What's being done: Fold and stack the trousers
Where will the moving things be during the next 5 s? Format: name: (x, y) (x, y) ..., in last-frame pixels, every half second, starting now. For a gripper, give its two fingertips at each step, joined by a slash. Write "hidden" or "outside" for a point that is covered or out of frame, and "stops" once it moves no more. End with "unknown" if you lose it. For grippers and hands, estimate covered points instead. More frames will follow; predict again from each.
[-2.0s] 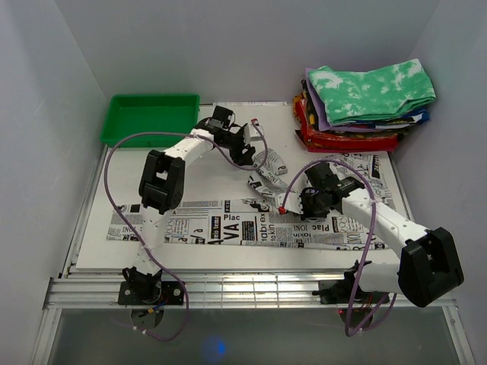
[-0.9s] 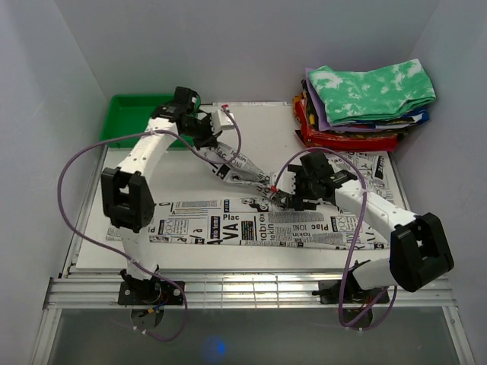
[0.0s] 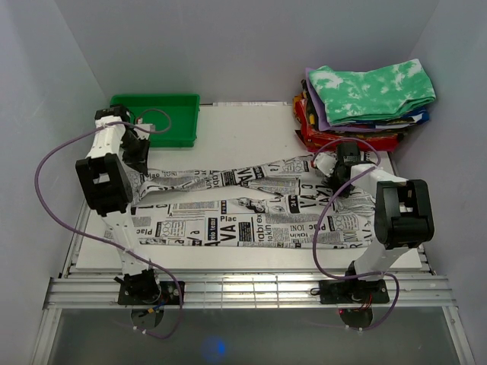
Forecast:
newspaper-print trousers: (257, 207) (257, 207) (257, 207) (257, 207) (258, 208) (258, 210) (253, 205) (249, 201) stops
robot's left gripper: (146, 174)/(147, 174) (126, 170)/(139, 172) (132, 196)/(140, 200) (132, 193)/(136, 196) (128, 174)/(128, 174) (114, 201)/(114, 201) (120, 166)/(123, 167) (100, 152)/(122, 156) (120, 165)/(130, 165) (135, 186)/(146, 184) (131, 210)/(144, 213)
robot's right gripper: (346, 192)/(354, 179) (352, 195)/(360, 182) (351, 197)/(359, 184) (352, 196)/(359, 185) (354, 195)/(360, 186) (361, 202)/(366, 194) (363, 200)/(369, 191) (338, 182)/(344, 173) (340, 189)/(344, 184) (349, 196)/(354, 190) (351, 207)/(359, 198)

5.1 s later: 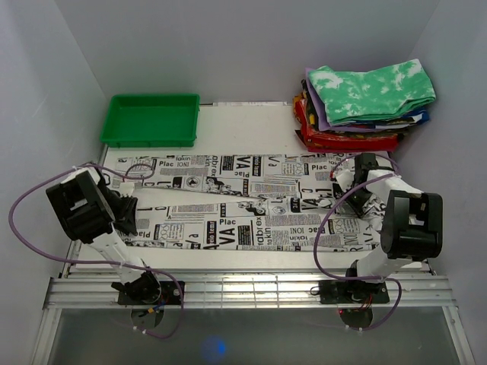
newspaper-print trousers: (251, 201) (251, 201) (251, 202) (251, 212) (250, 218) stops
robot's left gripper: (128, 233)/(135, 233) (118, 195)/(131, 197) (144, 165)/(153, 166) (139, 194)/(146, 196) (113, 169)/(131, 175) (116, 127)/(134, 133) (114, 129)/(129, 133) (113, 134)/(127, 139) (111, 139)/(123, 145) (114, 169)/(119, 176) (116, 183)/(119, 188)
robot's right gripper: (360, 217)/(363, 215) (354, 205)/(362, 199) (339, 188)/(344, 184) (346, 209)/(350, 205) (344, 197)/(358, 183) (360, 161)/(374, 145) (374, 175)/(380, 160) (370, 178)/(373, 165) (370, 182)/(370, 181) (377, 172)/(377, 172) (378, 174)/(378, 174)

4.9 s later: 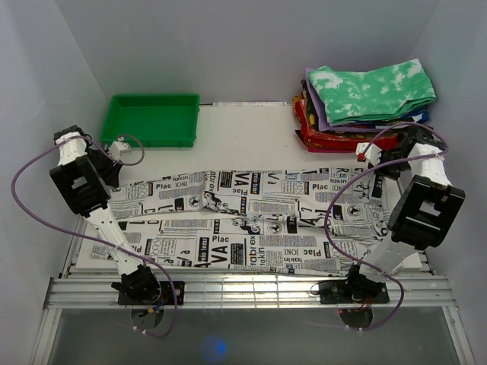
newspaper-print trousers: (250, 221) (250, 221) (250, 221) (250, 219) (248, 216) (250, 231) (250, 230) (251, 217) (247, 207) (248, 214) (251, 217)
robot's left gripper: (115, 180)/(119, 186) (117, 183)/(120, 190) (120, 184)/(123, 190) (121, 188)/(124, 193) (119, 185)/(119, 185) (101, 174)/(101, 174) (114, 249)/(114, 249) (111, 233)/(111, 233) (104, 186)/(104, 186) (91, 157)/(91, 157) (94, 224)/(94, 224)
robot's right gripper: (377, 174)/(377, 174) (377, 174)/(377, 174) (377, 173)/(378, 173) (378, 172)/(378, 172) (378, 169)/(378, 168) (388, 175)/(388, 174) (379, 241)/(379, 240) (376, 235)/(376, 235) (386, 193)/(386, 193) (389, 183)/(389, 182) (372, 240)/(372, 240)

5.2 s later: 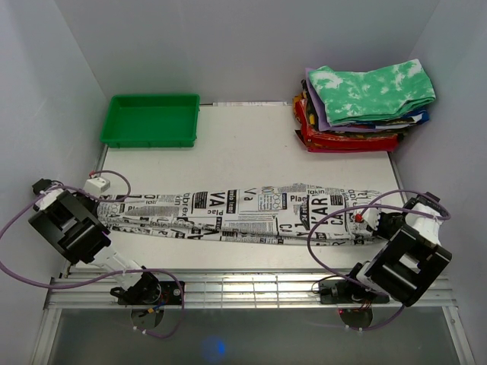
robot's left gripper: (96, 217)/(96, 217) (89, 209)/(95, 215) (83, 200)/(97, 208) (103, 199)/(110, 200) (100, 200)/(106, 202) (106, 204)/(109, 207) (110, 209)/(112, 211) (105, 202)/(107, 204) (109, 196)/(113, 200) (120, 205)/(122, 207) (120, 199)/(120, 199)
robot's right gripper: (378, 236)/(378, 236) (387, 236)/(390, 221) (395, 218)/(401, 192) (370, 201)/(374, 191) (360, 218)/(365, 210) (359, 218)/(362, 212) (357, 220)/(360, 214) (356, 224)/(360, 219) stops

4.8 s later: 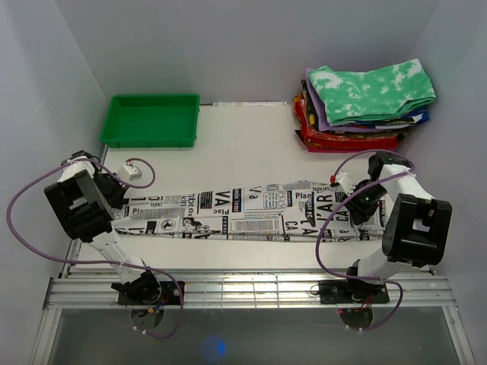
robot's left gripper: (122, 207)/(122, 207) (120, 198)/(120, 198) (119, 195)/(123, 199) (117, 182)/(131, 188) (120, 205)/(135, 200) (117, 212)/(134, 206) stops
robot's right gripper: (355, 224)/(358, 219) (355, 224)/(358, 220) (355, 222)/(357, 218) (288, 197)/(289, 190) (233, 193)/(234, 186) (242, 204)/(243, 195) (246, 201)/(247, 194) (260, 220)/(259, 214) (273, 234)/(273, 228) (274, 230)/(274, 229) (280, 234)/(280, 233)

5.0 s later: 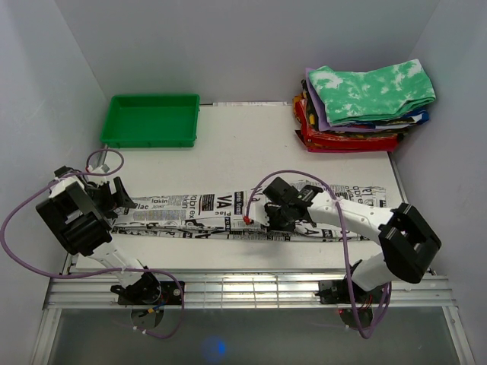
robot's left gripper: (117, 216)/(134, 207) (105, 204)/(122, 198) (82, 226)/(100, 211) (104, 237)/(117, 219) (106, 232)/(115, 213) (105, 233)/(113, 213) (105, 233)/(113, 213) (104, 233)/(112, 213) (90, 195)/(110, 189) (122, 219)/(131, 215) (106, 190)/(123, 186)
robot's right gripper: (279, 230)/(279, 230) (280, 235)/(280, 234) (279, 231)/(279, 231) (278, 230)/(278, 230) (279, 230)/(279, 230) (281, 230)/(281, 230) (283, 229)/(283, 228) (283, 230)/(283, 230) (275, 235)/(276, 216) (325, 234)/(329, 222) (329, 241)/(330, 237)

